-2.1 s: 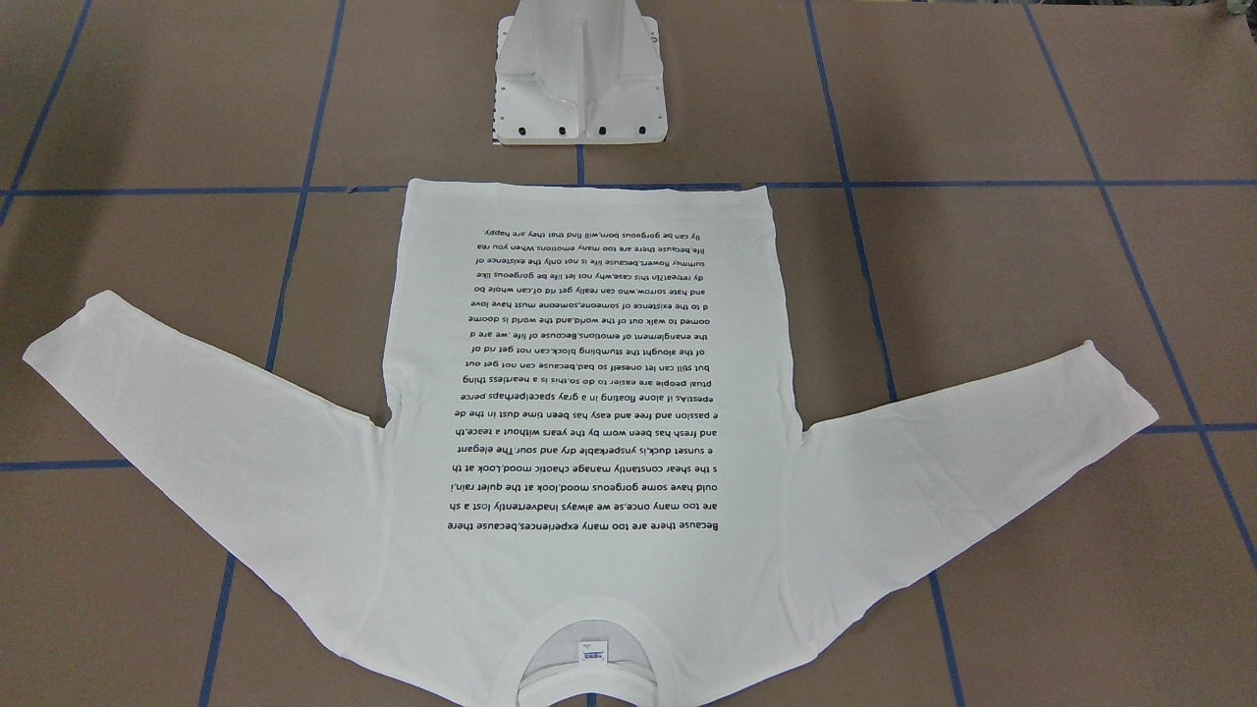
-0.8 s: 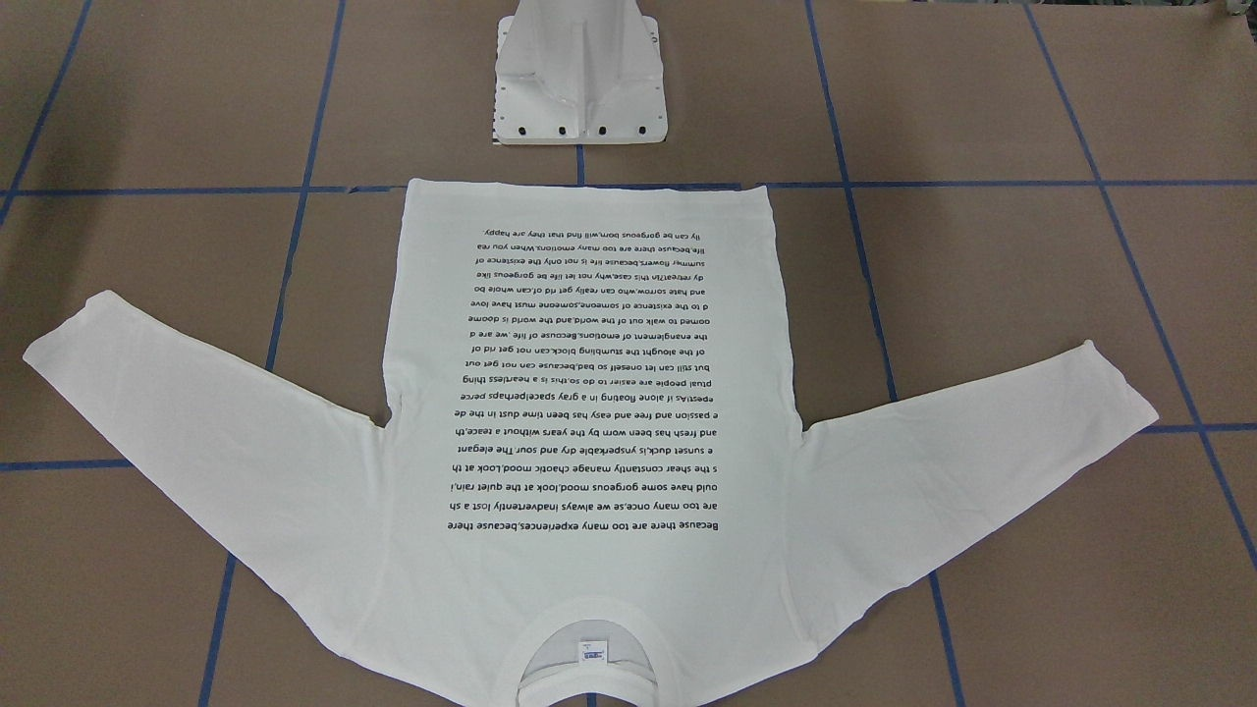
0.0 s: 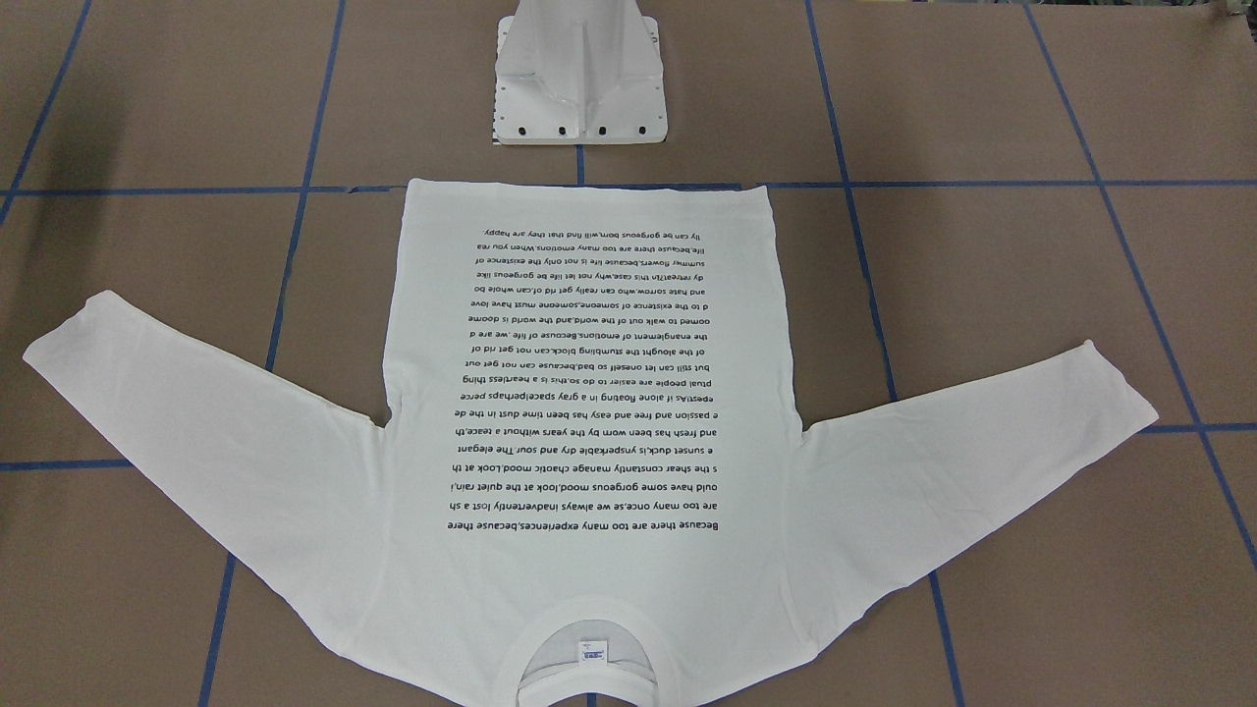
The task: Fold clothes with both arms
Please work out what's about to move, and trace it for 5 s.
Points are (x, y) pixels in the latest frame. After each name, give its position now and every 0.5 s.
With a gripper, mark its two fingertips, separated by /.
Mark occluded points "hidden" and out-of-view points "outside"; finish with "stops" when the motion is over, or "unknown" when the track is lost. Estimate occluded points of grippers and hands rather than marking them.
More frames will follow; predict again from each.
white long-sleeved shirt with text: (591, 460) (591, 460) (591, 460) (591, 460) (591, 460) (591, 460) (592, 460) (601, 461) (609, 463) (617, 464) (622, 464)
robot's right gripper: outside (22, 329)/outside (51, 345)/(2, 350) (63, 347)/(15, 352) (62, 349)/(21, 353) (46, 353)/(46, 354) (50, 344)/(49, 344) (86, 336)/(86, 336) (199, 350)/(198, 350) (430, 410)/(429, 410) (636, 476)/(636, 476)

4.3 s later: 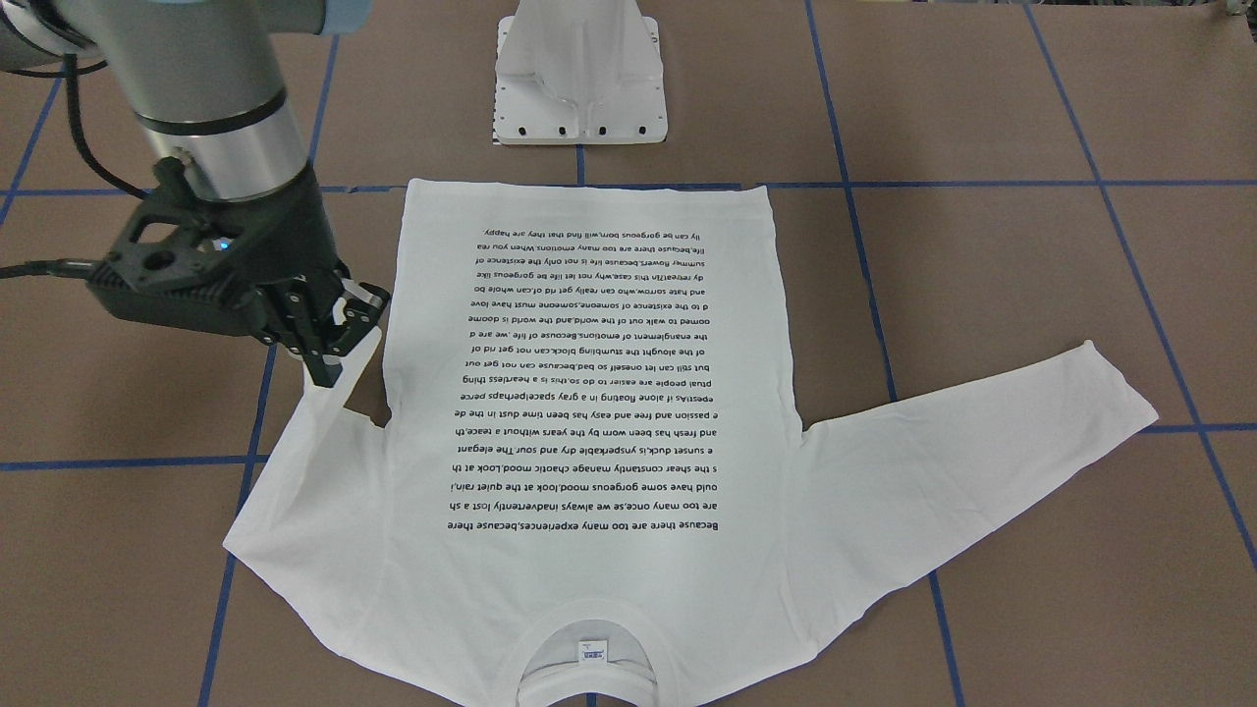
robot's left gripper: outside outside outside outside outside outside outside/(1238, 259) (1224, 340)/(1146, 307) (1135, 352)/(1070, 321) (1112, 352)/(1055, 323) (1095, 354)/(1063, 338)
robot's right gripper: (336, 382)/(335, 382) (584, 472)/(584, 472) (711, 461)/(711, 461) (769, 451)/(747, 448) (814, 440)/(728, 431) (693, 456)/(597, 449) (391, 420)/(291, 438) (140, 343)/(40, 373) (63, 318)/outside stops

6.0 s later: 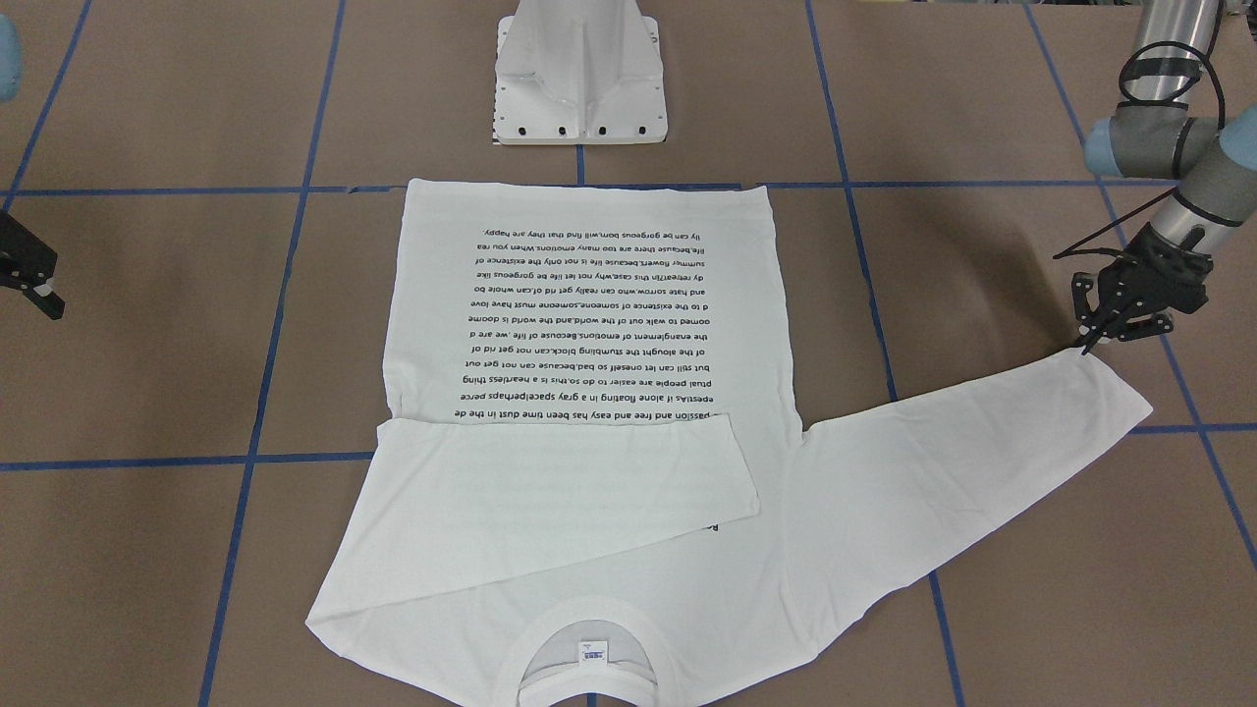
white long-sleeved shirt with text: (631, 464) (627, 464) (620, 463) (608, 461) (595, 459) (585, 458) stops
robot's left gripper: (1077, 351)/(1075, 350) (1071, 368)/(1070, 367) (1014, 421)/(1013, 420) (834, 457)/(833, 456) (614, 408)/(613, 408) (541, 364)/(540, 363) (512, 337)/(511, 337) (529, 338)/(487, 310) (618, 363)/(554, 322) (778, 375)/(707, 330) (931, 388)/(857, 334)
robot's right gripper: (57, 315)/outside (57, 316)/outside (56, 316)/outside (55, 317)/outside (54, 317)/outside (54, 317)/outside (53, 318)/outside (64, 323)/outside (203, 343)/(111, 365) (403, 355)/(317, 362) (534, 396)/(458, 393)

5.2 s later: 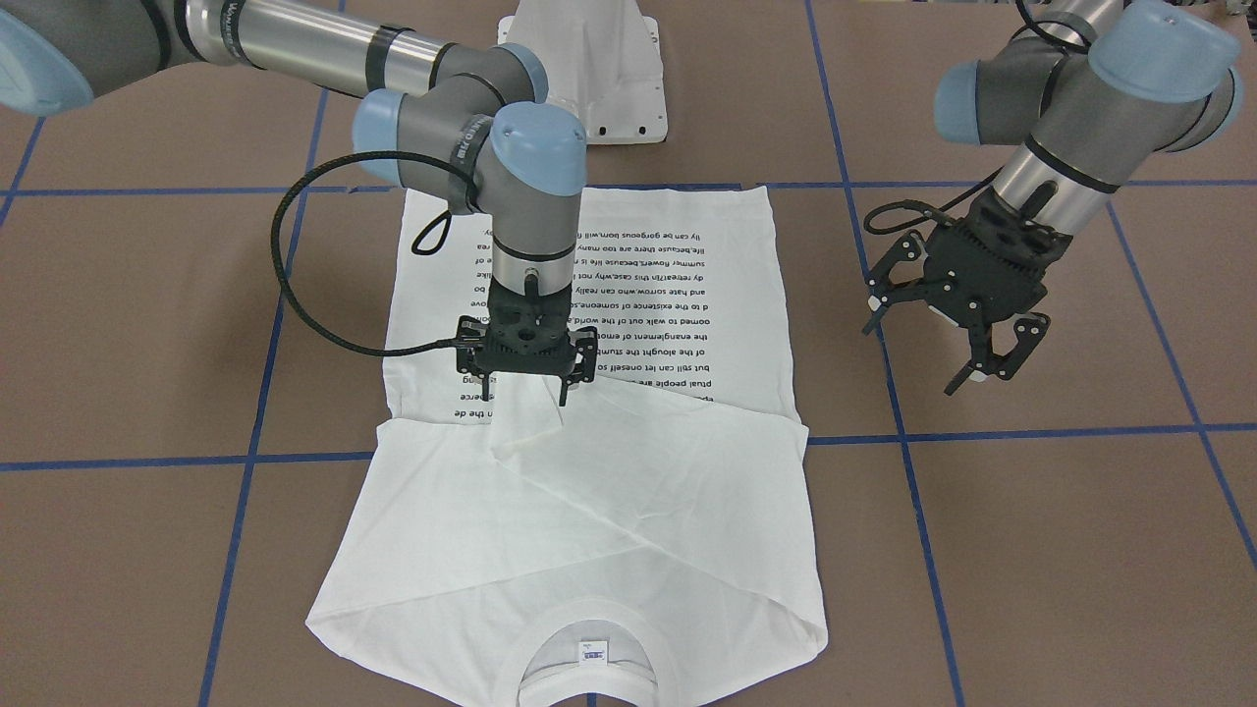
robot's left gripper: (943, 388)/(869, 334) (949, 388)/(874, 334) (949, 388)/(875, 334) (951, 390)/(876, 336) (950, 391)/(876, 338) (952, 390)/(877, 337) (951, 389)/(877, 337) (951, 388)/(876, 336) (952, 339)/(874, 294) (887, 265)/(818, 233) (797, 220)/(737, 203)
robot's right gripper: (559, 401)/(486, 397) (567, 409)/(517, 405) (568, 393)/(522, 395) (549, 392)/(513, 397) (538, 391)/(530, 393) (495, 387)/(494, 387) (454, 393)/(439, 395) (466, 392)/(397, 398) (447, 318)/(367, 324) (437, 253)/(365, 259) (417, 199)/(352, 203)

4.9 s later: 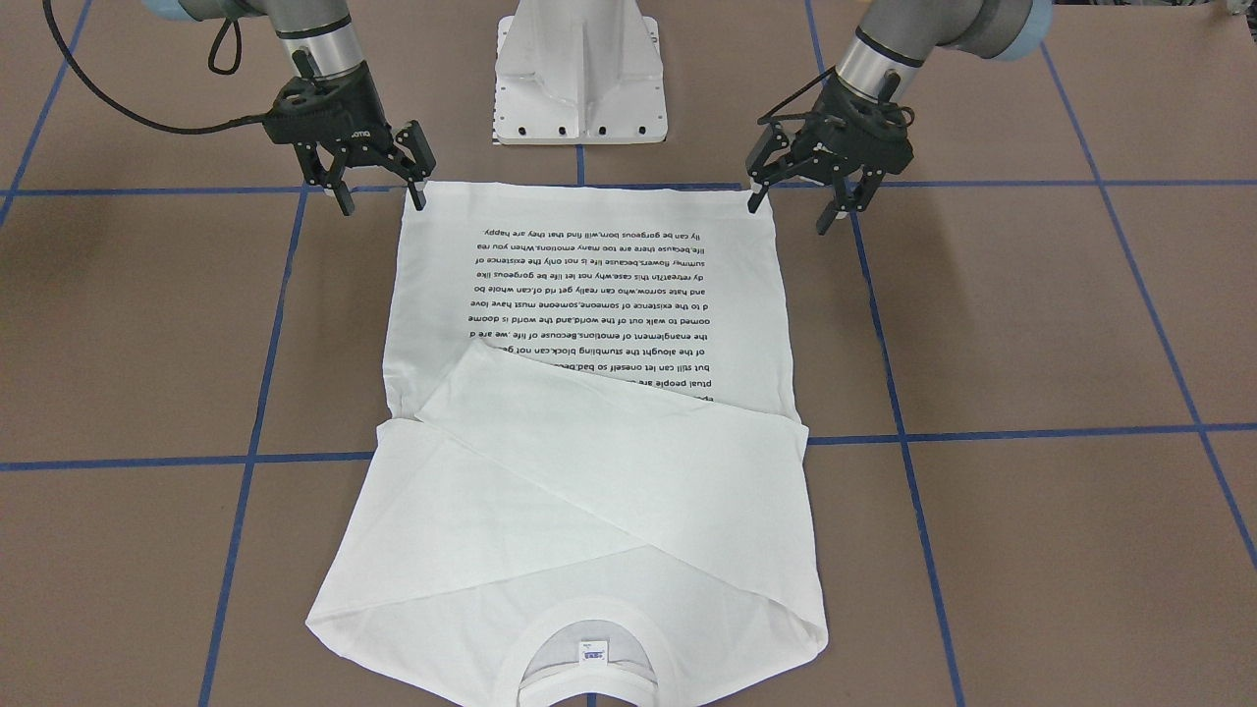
robot's left gripper: (815, 232)/(752, 212) (771, 199)/(715, 187) (776, 206)/(722, 198) (774, 209)/(726, 203) (769, 206)/(727, 200) (768, 204)/(729, 199) (747, 203)/(744, 202) (735, 188)/(733, 188) (725, 177)/(723, 176) stops
robot's right gripper: (421, 211)/(355, 216) (416, 188)/(352, 192) (416, 188)/(352, 193) (416, 189)/(352, 193) (416, 189)/(352, 193) (417, 188)/(353, 192) (418, 188)/(354, 192) (428, 187)/(370, 188) (435, 186)/(389, 184) (441, 191)/(400, 189) (438, 194)/(402, 192)

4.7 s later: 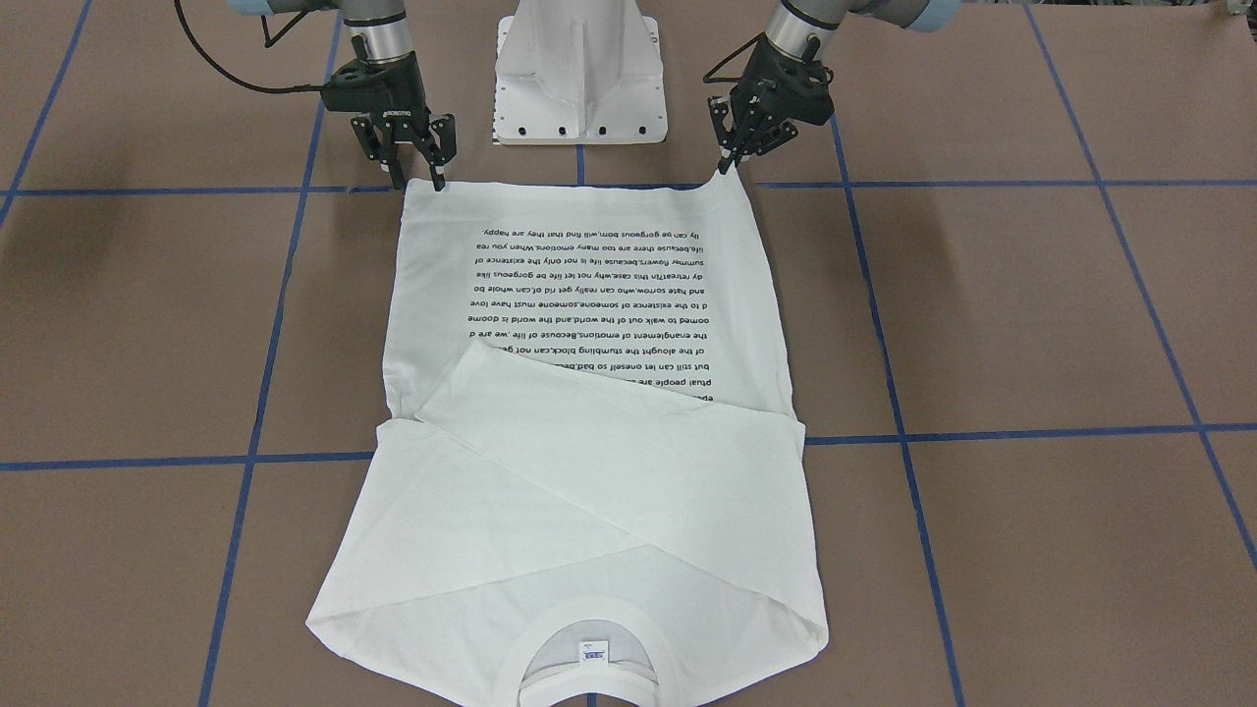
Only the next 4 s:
white long-sleeved shirt with text: (583, 458) (583, 458) (583, 454) (580, 383) (579, 336) (583, 332) (587, 362) (592, 417) (594, 421)
robot's left gripper: (724, 174)/(722, 174) (725, 175)/(723, 174) (724, 172)/(722, 171) (721, 130)/(718, 129) (740, 24)/(737, 23) (750, 72)/(747, 71) (783, 196)/(780, 196) (801, 333)/(798, 332) (792, 437)/(789, 437)
robot's right gripper: (440, 192)/(402, 190) (437, 194)/(405, 192) (425, 195)/(423, 195) (404, 150)/(401, 150) (355, 64)/(353, 64) (365, 104)/(362, 103) (334, 206)/(331, 205) (369, 358)/(367, 358) (389, 449)/(386, 448)

